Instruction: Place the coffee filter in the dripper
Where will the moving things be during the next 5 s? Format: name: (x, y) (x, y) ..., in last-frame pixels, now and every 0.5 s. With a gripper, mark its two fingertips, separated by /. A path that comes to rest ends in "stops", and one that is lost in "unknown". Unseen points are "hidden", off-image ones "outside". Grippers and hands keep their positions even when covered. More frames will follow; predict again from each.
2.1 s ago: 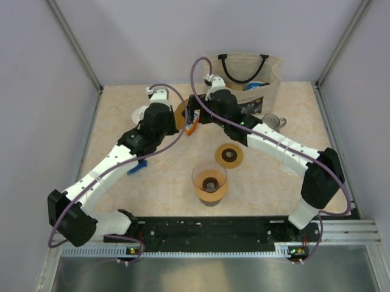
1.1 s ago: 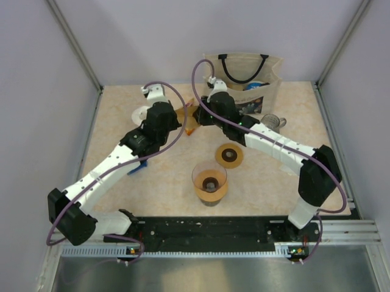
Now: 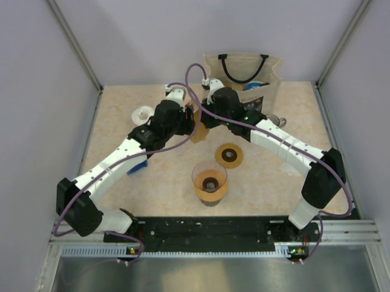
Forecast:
brown paper coffee filter: (200, 126) (198, 120) (200, 124) (206, 128) (211, 144) (208, 165) (207, 175) (208, 173) (208, 175) stops
robot's left gripper: (180, 122)/(194, 123) (185, 121)/(186, 121) (180, 121)/(190, 122) (175, 126)/(193, 134) (166, 131)/(186, 135) (163, 133)/(183, 134) (163, 134)/(184, 135) (167, 136)/(187, 138) (166, 136)/(186, 138) (164, 136)/(185, 138) (162, 136)/(183, 137)
robot's right gripper: (201, 119)/(201, 118) (202, 120)/(202, 120) (204, 120)/(204, 120) (211, 121)/(211, 121) (220, 150)/(221, 150) (216, 171)/(217, 170) (212, 170)/(219, 163) (216, 162)/(221, 158) (207, 176)/(211, 171) (207, 179)/(211, 175) (205, 183)/(208, 178)

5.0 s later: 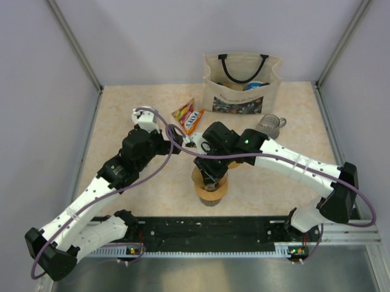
robot's right gripper: (205, 183)/(208, 178) (204, 185)/(208, 179) (203, 184)/(208, 178) (205, 183)/(207, 180) (205, 183)/(207, 180) (206, 181)/(207, 178) (205, 179)/(207, 177) (206, 175)/(208, 172) (212, 180)/(213, 178) (212, 177)/(213, 175) (228, 128)/(242, 124)

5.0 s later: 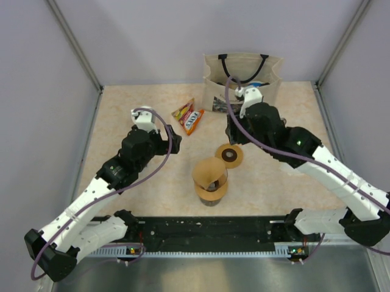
wooden dripper holder ring: (229, 156) (229, 156) (229, 156) (229, 155) (227, 155) (225, 129) (218, 121) (217, 121) (216, 120) (212, 117) (211, 120)
robot's left gripper: (159, 137)/(180, 137) (153, 140)/(174, 136) (152, 143)/(172, 138) (155, 146)/(175, 141) (155, 146)/(175, 142) (159, 139)/(179, 136) (192, 119)/(205, 123) (206, 124)/(210, 125) (207, 124)/(207, 125) (199, 122)/(199, 123) (197, 124)/(197, 126)
robot's right gripper: (227, 130)/(239, 126) (245, 131)/(268, 133) (231, 147)/(245, 147) (230, 154)/(237, 154) (232, 152)/(232, 152) (231, 127)/(232, 127) (225, 117)/(225, 117) (222, 118)/(222, 118) (220, 122)/(225, 118) (228, 123)/(245, 123) (232, 117)/(244, 124)

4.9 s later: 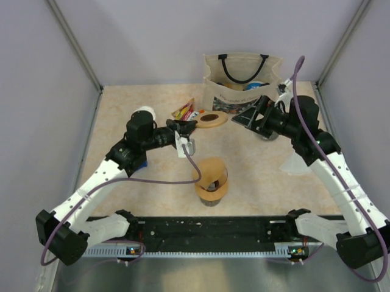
wooden dripper holder ring: (211, 119) (214, 124) (216, 124) (218, 120) (231, 118) (270, 121) (273, 118) (273, 119) stops
robot's left gripper: (197, 123)/(197, 125) (200, 128)/(200, 129) (202, 125)/(202, 127) (204, 124)/(204, 125) (201, 107)/(206, 132) (160, 92)/(183, 102) (142, 118)/(164, 115) (138, 126)/(159, 121) (136, 128)/(157, 123) stops
robot's right gripper: (233, 118)/(245, 125) (228, 119)/(235, 125) (226, 123)/(232, 129) (227, 118)/(228, 121) (239, 114)/(240, 115) (281, 124)/(281, 125) (283, 123)/(283, 124) (281, 122)/(282, 122) (278, 121)/(278, 122) (279, 122)/(279, 122) (278, 124)/(279, 128)

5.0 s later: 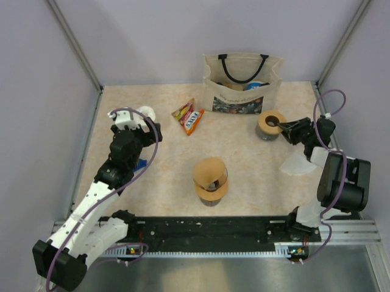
blue ribbed dripper cone: (135, 165) (135, 165) (135, 165) (135, 165) (137, 164) (141, 161) (159, 132) (188, 120) (206, 118) (213, 122) (217, 123)
robot's left gripper: (137, 129)/(158, 124) (135, 132)/(156, 125) (128, 142)/(148, 131) (120, 161)/(134, 148) (128, 159)/(135, 154) (139, 151)/(139, 151) (161, 126)/(161, 126) (194, 130)/(194, 131) (208, 131)/(207, 131) (215, 135)/(214, 135) (216, 136)/(216, 137)
robot's right gripper: (278, 124)/(279, 128) (279, 122)/(282, 132) (287, 109)/(295, 124) (288, 115)/(298, 128) (287, 115)/(297, 128) (287, 115)/(297, 128) (278, 114)/(287, 125) (252, 108)/(265, 111) (220, 108)/(233, 106) (218, 114)/(228, 111) (221, 116)/(224, 115)

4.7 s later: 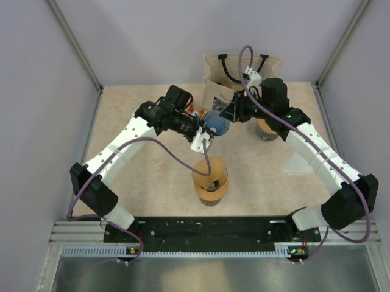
blue ribbed dripper cone: (216, 123) (218, 123) (239, 117) (269, 110) (277, 107) (277, 106) (275, 110) stops
robot's left gripper: (215, 136)/(215, 136) (217, 136)/(216, 137) (224, 105)/(223, 132) (173, 70)/(194, 76) (143, 128)/(162, 120) (139, 133)/(158, 124) (138, 135)/(157, 125) stops
robot's right gripper: (220, 114)/(225, 113) (222, 117)/(223, 117) (234, 112)/(234, 112) (280, 110)/(280, 110) (288, 105)/(289, 105) (287, 106)/(287, 107) (286, 111)/(286, 111) (285, 114)/(285, 114) stops

